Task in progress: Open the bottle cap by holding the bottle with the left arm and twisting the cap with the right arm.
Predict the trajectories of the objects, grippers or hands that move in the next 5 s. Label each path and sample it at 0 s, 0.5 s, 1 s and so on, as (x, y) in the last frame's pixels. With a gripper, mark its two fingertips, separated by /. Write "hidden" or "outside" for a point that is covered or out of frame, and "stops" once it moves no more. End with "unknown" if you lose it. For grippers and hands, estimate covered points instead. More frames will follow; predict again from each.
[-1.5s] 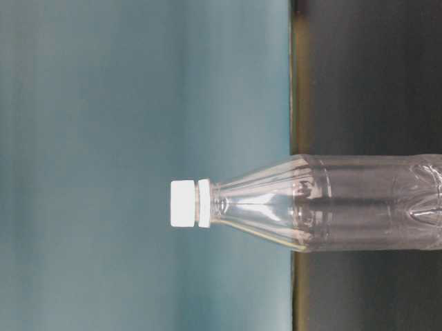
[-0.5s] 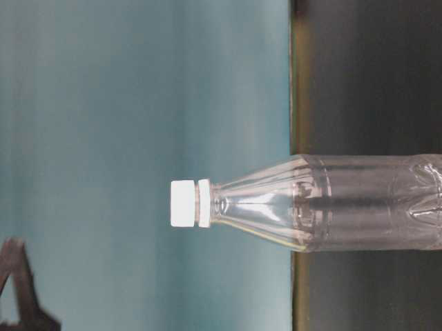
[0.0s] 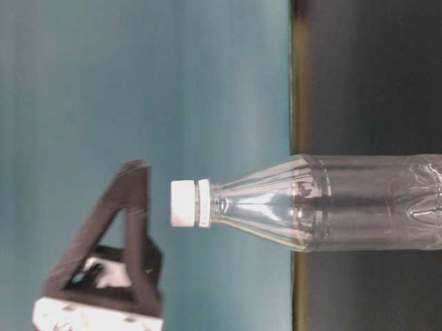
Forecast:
clear plastic bottle: (326, 203) (326, 205) (326, 208) (326, 210) (326, 210) (326, 210) (326, 209) (326, 208) (326, 208) (326, 210) (326, 212)
white bottle cap: (183, 203) (183, 208) (183, 212) (182, 216) (182, 214) (183, 212) (183, 211) (183, 211) (183, 210) (182, 215) (182, 221)
left gripper: outside outside outside outside (128, 0)/(151, 3) (91, 152)/(127, 132) (125, 167)/(148, 153) (159, 181)/(170, 173) (194, 195)/(192, 193) (196, 192)/(193, 198) (197, 190)/(193, 203)
right gripper: (137, 162)/(143, 168) (235, 166)/(224, 174) (334, 170)/(305, 180) (433, 174)/(386, 186) (434, 174)/(387, 186) stops

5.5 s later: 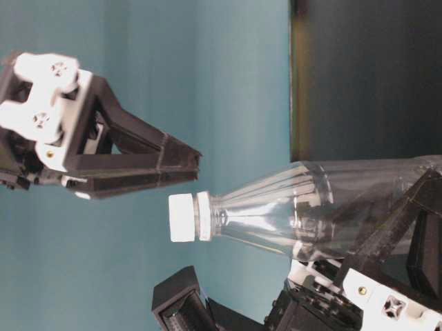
clear plastic bottle: (326, 211) (326, 211) (327, 201) stops
white bottle cap: (182, 218) (182, 218) (183, 202) (183, 201) (183, 202) (183, 204) (183, 204) (183, 203) (182, 207) stops
left gripper: (200, 159)/(198, 174) (132, 221)/(157, 171) (144, 227)/(159, 163) (168, 221)/(176, 170) (166, 226)/(177, 176) (157, 233)/(172, 182) (167, 228)/(179, 185) (192, 215)/(195, 185) (193, 206)/(193, 198) (196, 193)/(192, 211) (196, 185)/(189, 210)

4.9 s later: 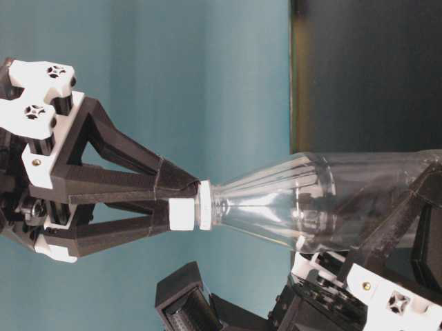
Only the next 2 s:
left gripper: (200, 186)/(191, 214) (179, 177)/(179, 188) (158, 168)/(168, 161) (136, 205)/(154, 170) (155, 231)/(170, 183)

